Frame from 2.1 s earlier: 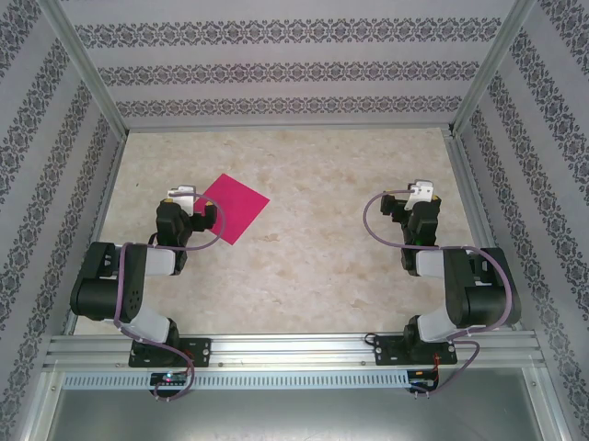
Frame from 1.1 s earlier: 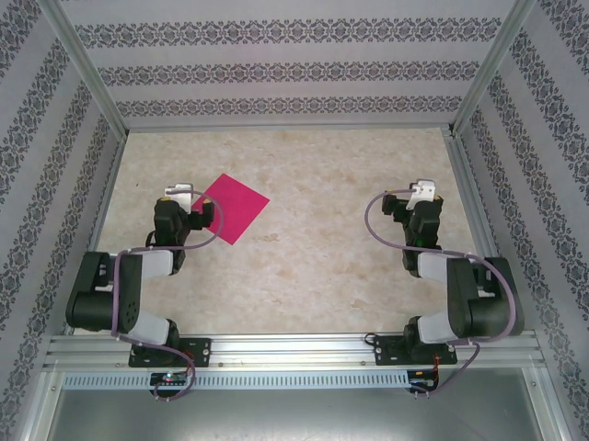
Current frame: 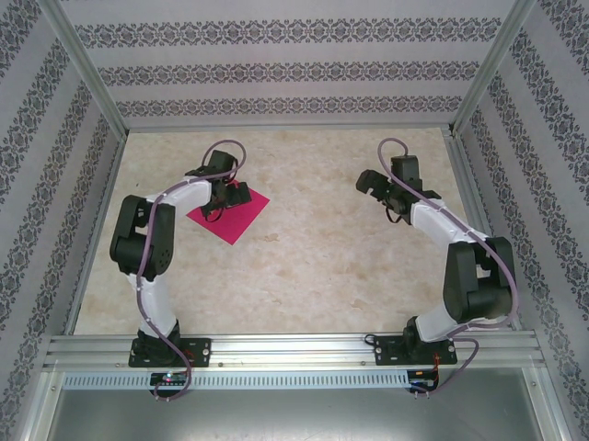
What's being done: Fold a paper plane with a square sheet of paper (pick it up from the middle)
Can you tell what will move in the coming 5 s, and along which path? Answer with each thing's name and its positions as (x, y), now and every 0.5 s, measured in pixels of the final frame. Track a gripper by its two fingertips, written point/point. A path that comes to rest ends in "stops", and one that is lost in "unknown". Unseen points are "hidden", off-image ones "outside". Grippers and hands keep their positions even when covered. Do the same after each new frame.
red square paper sheet: (227, 208) (257, 216) (287, 224) (295, 228) (299, 230) (302, 232) (309, 248) stops
robot's left gripper: (214, 209)/(242, 199) (232, 207)/(261, 201) (277, 222)/(305, 220) (286, 226)/(311, 215) (218, 212)/(240, 192) (206, 214)/(229, 195) (206, 217)/(230, 199) stops
robot's right gripper: (363, 182)/(389, 196) (360, 187)/(386, 201) (370, 188)/(396, 203) (350, 197)/(373, 207) (270, 224)/(286, 225) (272, 239)/(289, 238) (284, 262)/(301, 260) (294, 240)/(321, 237) (293, 250)/(322, 246) (294, 251)/(320, 248) (297, 249)/(311, 248)

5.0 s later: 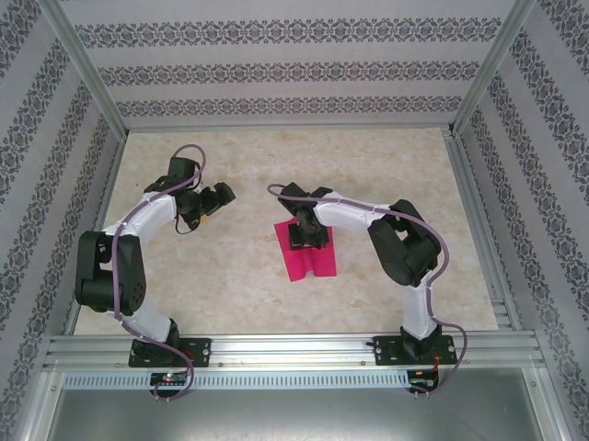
red square paper sheet: (306, 246) (273, 226) (287, 235) (293, 238) stops
robot's left gripper: (206, 219)/(230, 200) (212, 221)/(235, 203) (221, 225)/(246, 209) (233, 226)/(255, 211) (253, 227)/(270, 216) (264, 226)/(270, 222) (264, 226)/(270, 222) (265, 226)/(270, 222) (266, 224)/(271, 221) (271, 226)/(273, 224) (277, 230)/(278, 230)
robot's right gripper: (297, 249)/(311, 248) (271, 224)/(278, 226) (285, 234)/(297, 237) (295, 235)/(312, 238) (292, 236)/(312, 238) stops

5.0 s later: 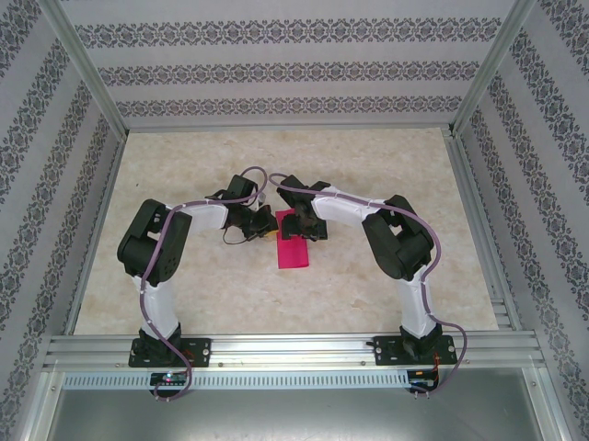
robot's right gripper: (291, 240)/(315, 240) (291, 240)/(315, 240) (289, 237)/(312, 239) (284, 231)/(303, 235) (291, 234)/(306, 238) (294, 238)/(306, 240) stops

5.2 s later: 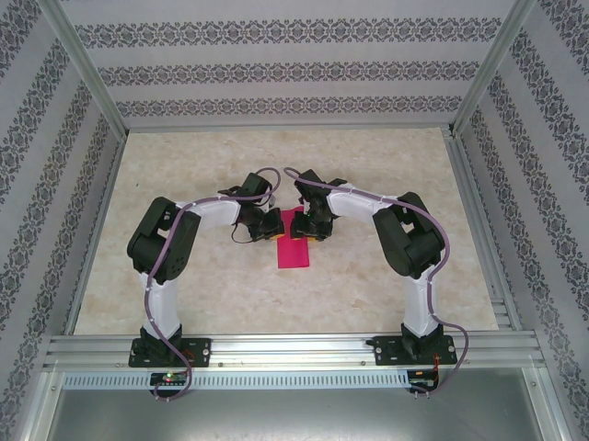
robot's right gripper: (296, 241)/(308, 242) (295, 236)/(310, 239) (295, 225)/(299, 225) (291, 234)/(293, 234) (294, 236)/(296, 237) (302, 237)/(303, 237) (300, 221)/(301, 221) (299, 225)/(300, 225) (310, 207)/(310, 207) (297, 218)/(297, 218) (311, 206)/(311, 206)

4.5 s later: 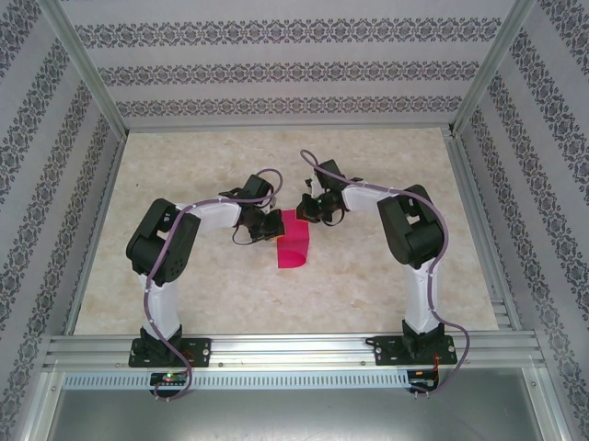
robot's left gripper: (280, 237)/(281, 237) (280, 238)/(281, 238) (281, 238)/(281, 238) (281, 238)/(281, 238) (281, 238)/(281, 238) (280, 238)/(281, 238) (280, 238)/(281, 238) (280, 238)/(281, 238) (281, 237)/(281, 237) (273, 229)/(280, 226) (244, 227)/(255, 222)
robot's right gripper: (298, 218)/(298, 218) (311, 205)/(312, 205) (295, 233)/(296, 233) (294, 244)/(295, 245) (297, 251)/(298, 251) (310, 258)/(310, 259) (296, 253)/(297, 253) (301, 261)/(301, 261) (312, 265)/(312, 265) (296, 222)/(297, 222) (285, 224)/(286, 224)

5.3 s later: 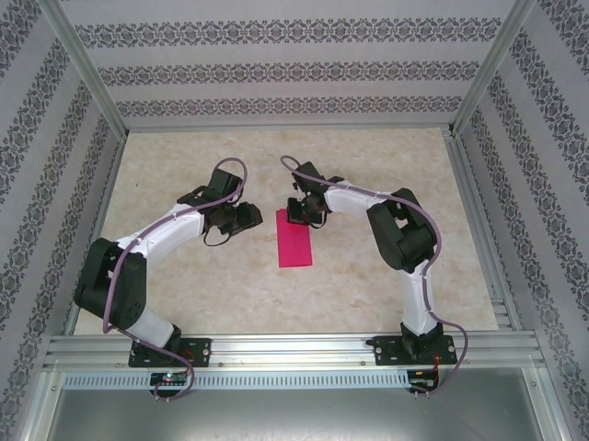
red square paper sheet: (294, 238) (315, 234) (325, 235) (324, 234) (322, 236) (314, 238) (294, 241) stops
robot's left gripper: (247, 227)/(258, 222) (270, 232)/(281, 228) (310, 249)/(314, 247) (309, 251)/(312, 250) (306, 252)/(309, 251) (300, 251)/(303, 251) (294, 249)/(298, 248) (292, 255)/(294, 254) (292, 256)/(293, 256) stops
robot's right gripper: (291, 222)/(292, 222) (329, 221)/(330, 222) (339, 213)/(342, 215) (339, 223)/(343, 225) (345, 222)/(356, 226) (338, 226)/(349, 228) (319, 238)/(330, 241) (318, 231)/(321, 232) (301, 252)/(301, 252) stops

